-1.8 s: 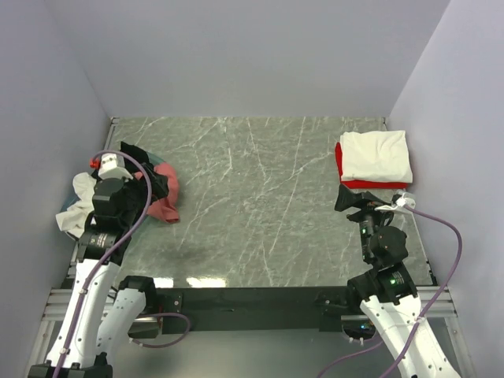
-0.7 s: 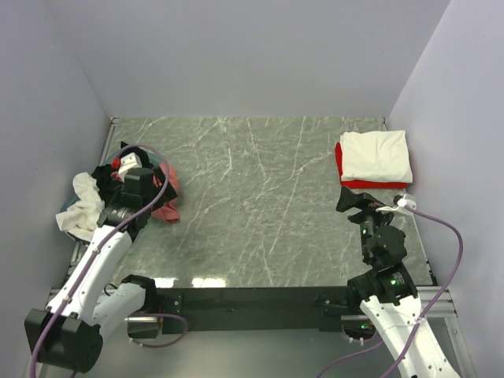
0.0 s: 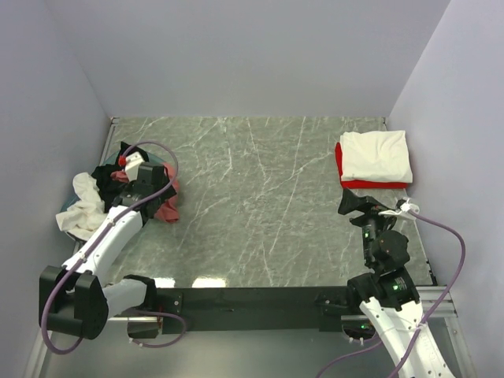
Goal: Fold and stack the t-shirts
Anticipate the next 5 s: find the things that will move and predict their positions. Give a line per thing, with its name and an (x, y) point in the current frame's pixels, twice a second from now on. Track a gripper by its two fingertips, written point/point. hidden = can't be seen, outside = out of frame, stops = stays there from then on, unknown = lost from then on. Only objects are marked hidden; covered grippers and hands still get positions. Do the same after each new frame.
coral pink t-shirt: (156, 193) (157, 191) (154, 180) (148, 150) (173, 131) (150, 118) (141, 105) (168, 106) (218, 127) (254, 150) (254, 167)
black t-shirt: (120, 180) (120, 180) (122, 189) (124, 193) (137, 181) (136, 187) (136, 191) (137, 191) stops
crumpled white t-shirt: (83, 209) (83, 209) (85, 210) (93, 214) (102, 207) (100, 207) (98, 208) (96, 208) stops
teal plastic basket: (114, 197) (114, 197) (115, 202) (119, 202) (125, 197) stops
robot's left gripper: (143, 203)/(165, 190) (151, 200)/(155, 197) (154, 154)/(154, 154) (164, 95)/(164, 95) (184, 52)/(184, 52) (124, 38)/(124, 38) outside outside (225, 12)/(225, 12) (195, 111)/(217, 105) (189, 162)/(212, 157)
robot's right gripper: (346, 188)/(368, 196) (347, 188)/(369, 197) (348, 188)/(370, 197) (347, 188)/(369, 197) (346, 188)/(368, 197) (345, 188)/(367, 197) (344, 188)/(367, 197) (343, 188)/(366, 197) (343, 188)/(366, 197) (330, 189)/(352, 195) (309, 179)/(331, 186)

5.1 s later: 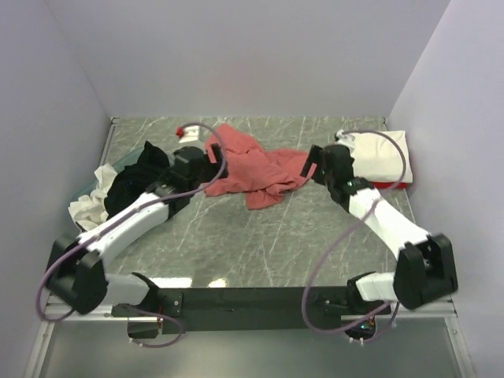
coral pink t-shirt: (254, 167) (254, 167) (254, 167) (254, 168) (253, 174) (247, 184) (241, 190) (238, 192) (238, 198) (247, 215) (247, 222)
robot's left gripper: (202, 166)/(226, 162) (233, 156)/(255, 154) (247, 167)/(268, 167) (255, 173)/(256, 173) (238, 182)/(238, 182) (203, 200)/(203, 200) (197, 201)/(197, 201) (196, 203)/(196, 203) (203, 214)/(203, 214) (230, 252)/(242, 256) (214, 191)/(234, 189)
robot's right gripper: (306, 167)/(328, 174) (304, 157)/(323, 165) (305, 156)/(323, 163) (311, 162)/(316, 164) (312, 168)/(312, 168) (311, 175)/(318, 177) (302, 173)/(316, 178) (299, 174)/(310, 177) (305, 177)/(305, 177) (339, 177)/(339, 177) (349, 185)/(349, 185)

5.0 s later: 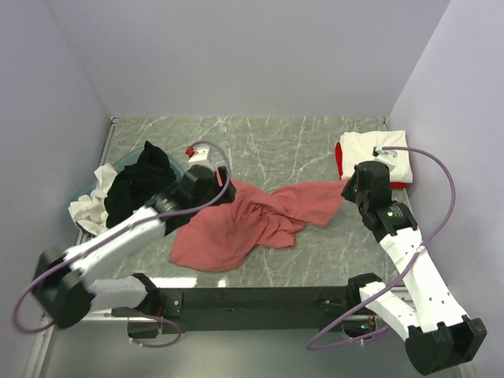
coral pink t-shirt: (247, 222) (247, 222) (246, 222) (246, 222) (245, 219) (268, 188) (301, 188) (287, 208) (267, 161) (274, 140) (288, 170)
robot's left gripper: (215, 191)/(235, 190) (215, 173)/(233, 172) (206, 176)/(223, 175) (208, 174)/(217, 173) (210, 173)/(210, 173) (176, 131)/(176, 131) (153, 139)/(153, 139) (159, 139)/(159, 139) (179, 107)/(179, 107) (165, 78)/(165, 78) (94, 110)/(94, 110)
robot's right gripper: (349, 184)/(349, 184) (342, 189)/(342, 189) (339, 187)/(339, 187) (337, 188)/(337, 188) (337, 182)/(337, 182) (378, 129)/(378, 129) (463, 134)/(463, 134) (433, 127)/(433, 127) (357, 74)/(357, 74) (396, 52)/(396, 52) outside

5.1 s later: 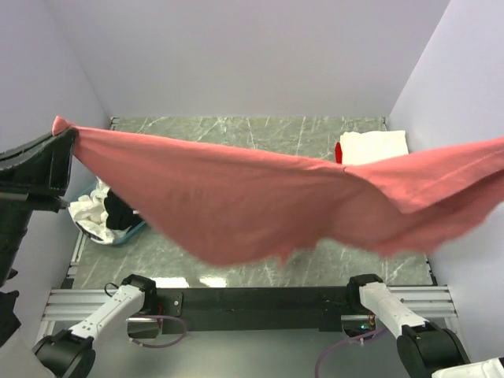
coral pink t-shirt: (283, 194) (274, 233) (259, 225) (258, 224) (258, 224) (258, 224) (258, 224) (258, 224) (257, 222) (256, 220) (254, 218)
robot's left gripper: (75, 122)/(75, 122) (170, 130)/(170, 130) (178, 134)/(198, 130) (174, 141)/(200, 134) (205, 178)/(227, 174) (225, 189)/(245, 185) (216, 183)/(235, 177) (214, 181)/(232, 175) (207, 179)/(224, 171) (200, 174)/(217, 166) (196, 170)/(211, 161)
robot's right gripper: outside (410, 63)/(410, 63) (306, 93)/(321, 99) (314, 98)/(335, 105) (309, 164)/(328, 171) (307, 176)/(325, 182) (308, 180)/(326, 184) (313, 181)/(331, 185) (317, 180)/(335, 184) (310, 170)/(328, 173) (308, 169)/(325, 171)

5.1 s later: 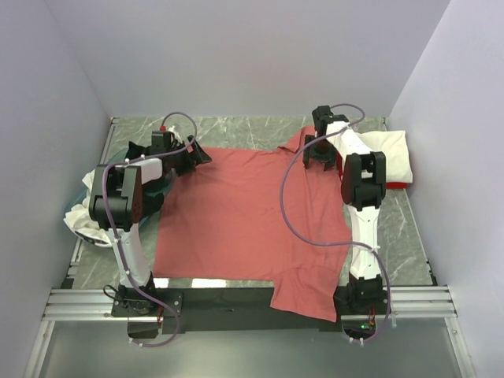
coral pink t-shirt: (254, 217) (253, 215) (253, 213) (253, 210) (253, 210) (253, 208) (254, 203) (255, 197) (256, 191) stops
robot's left gripper: (195, 169)/(210, 160) (194, 164)/(210, 155) (190, 162)/(206, 152) (188, 169)/(210, 163) (193, 204)/(215, 199) (202, 198)/(223, 194) (209, 189)/(230, 185) (208, 184)/(228, 179) (206, 181)/(226, 176) (178, 199)/(201, 190) (162, 231)/(182, 215)
robot's right gripper: (308, 168)/(324, 170) (303, 161)/(320, 163) (302, 158)/(321, 160) (297, 167)/(318, 168) (295, 202)/(315, 204) (295, 201)/(315, 204) (295, 196)/(315, 199) (293, 185)/(312, 188) (292, 171)/(311, 174) (297, 160)/(318, 164) (304, 192)/(325, 194)

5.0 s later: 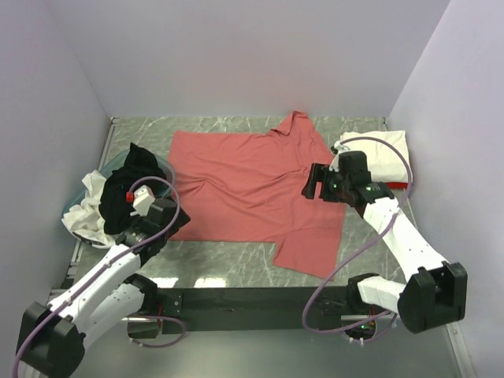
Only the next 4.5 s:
robot's left gripper: (162, 229)/(183, 214) (160, 246)/(177, 227) (160, 243)/(171, 230) (161, 238)/(167, 230) (165, 232)/(165, 232) (166, 222)/(166, 222) (172, 219)/(172, 219) (179, 217)/(179, 217) (183, 215)/(183, 215) (186, 215)/(186, 215)
robot's right gripper: (303, 192)/(324, 194) (305, 190)/(325, 192) (304, 189)/(325, 191) (304, 190)/(325, 192) (305, 189)/(325, 192) (299, 215)/(320, 218) (303, 242)/(325, 248) (304, 263)/(327, 271) (309, 264)/(329, 278) (311, 263)/(329, 280)

